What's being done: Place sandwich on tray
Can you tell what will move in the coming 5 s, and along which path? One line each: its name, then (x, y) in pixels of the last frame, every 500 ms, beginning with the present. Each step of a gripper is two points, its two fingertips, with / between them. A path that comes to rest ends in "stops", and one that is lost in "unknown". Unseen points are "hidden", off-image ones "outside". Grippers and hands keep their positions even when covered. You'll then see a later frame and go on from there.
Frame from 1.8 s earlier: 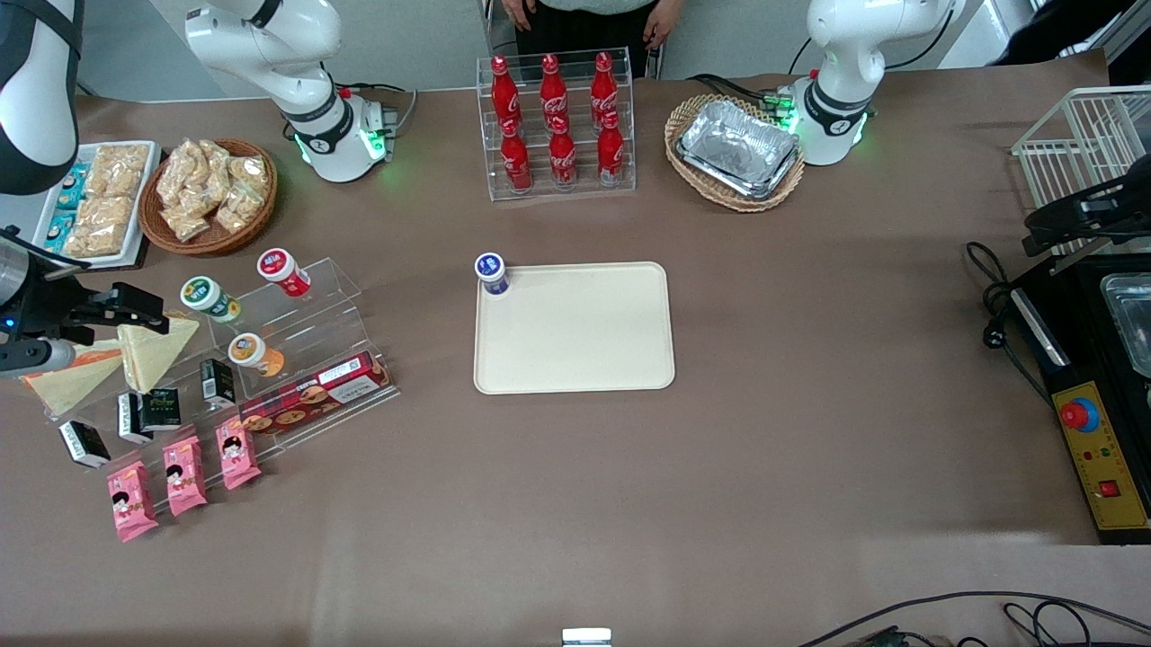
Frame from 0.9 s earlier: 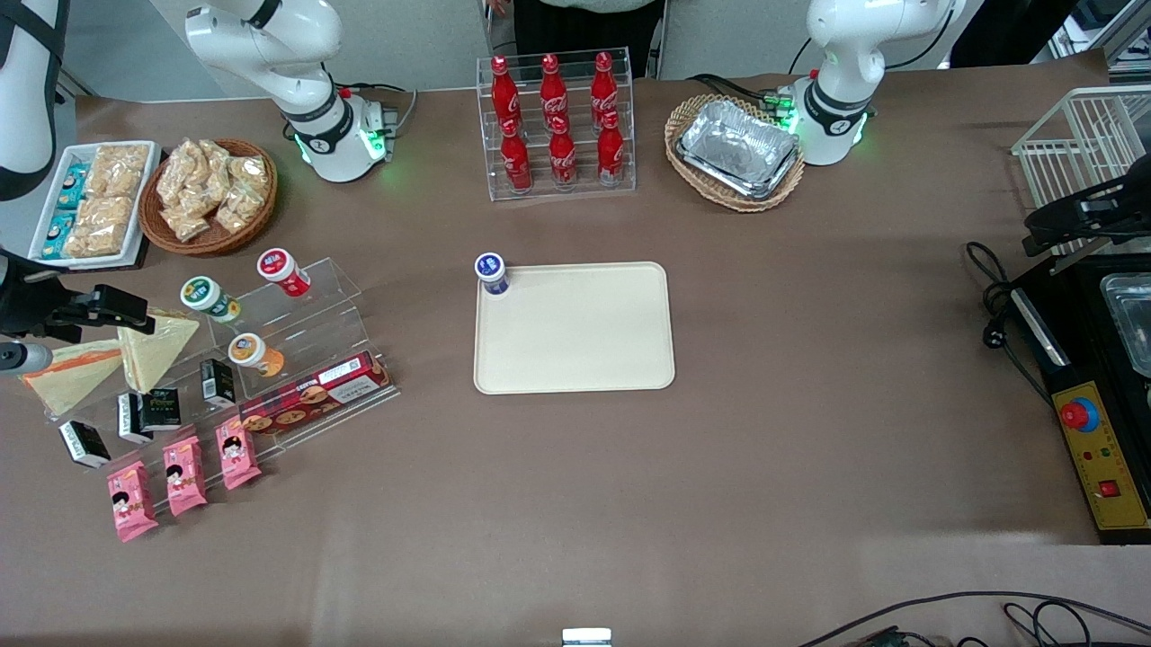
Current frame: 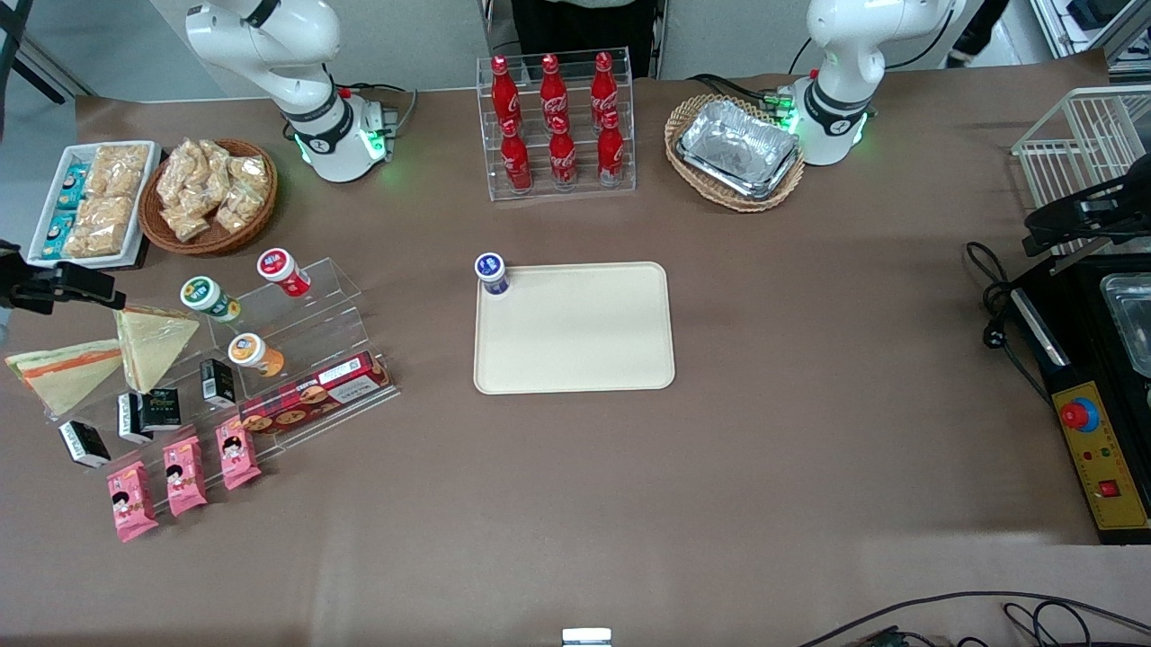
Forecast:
gripper: (58, 308)/(123, 303) (43, 300)/(108, 299) (0, 284)/(60, 298) outside/(5, 311) outside outside/(30, 357) (15, 329)/(52, 363) (34, 336)/(70, 370) (38, 341)/(74, 374) (31, 347)/(69, 379) (40, 362)/(63, 380)

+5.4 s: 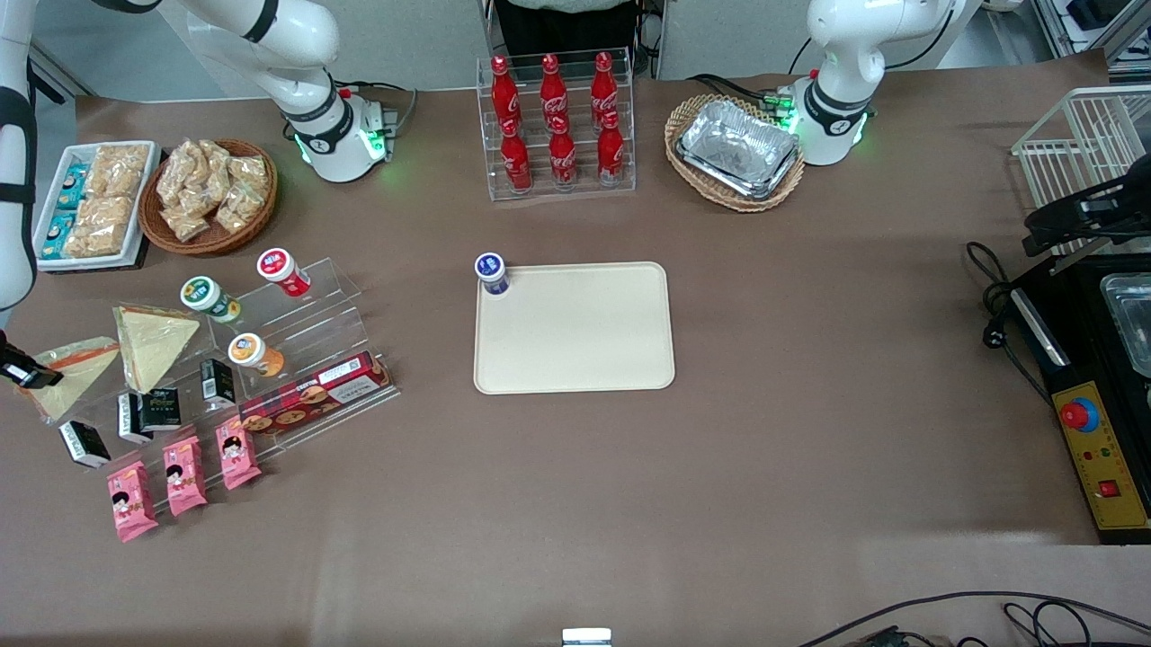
wrapped sandwich with orange filling: (67, 372) (54, 340) (106, 343) (221, 346) (339, 341) (458, 325) (501, 321) (544, 317) (575, 319) (574, 333) (575, 350)
gripper: (41, 369)/(57, 380) (30, 340)/(41, 346) (93, 345)/(105, 348) (217, 341)/(230, 341) (325, 326)/(337, 321) (448, 302)/(458, 295) (529, 307)/(535, 299) (567, 312)/(570, 304) (587, 322)/(590, 315) (586, 335)/(588, 327) (579, 353)/(581, 344)

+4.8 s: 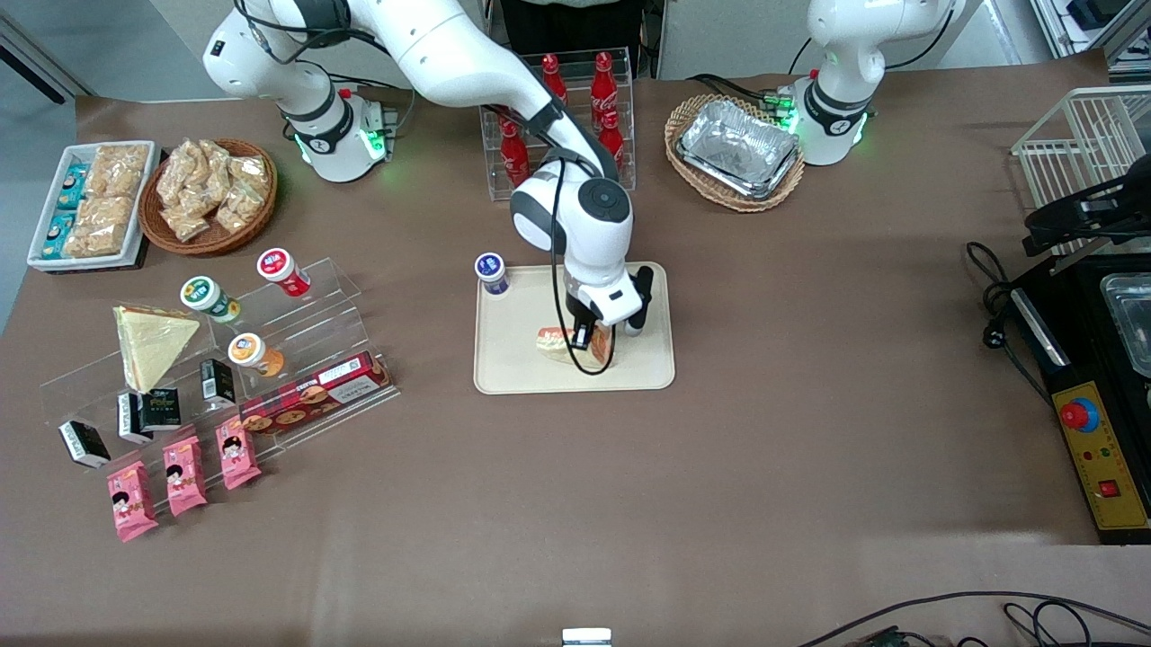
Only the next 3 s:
gripper: (583, 346)/(584, 339) (577, 362)/(583, 339) (578, 365)/(590, 325) (517, 362)/(541, 317) (402, 373)/(444, 326) (257, 377)/(316, 334) (125, 356)/(193, 323)

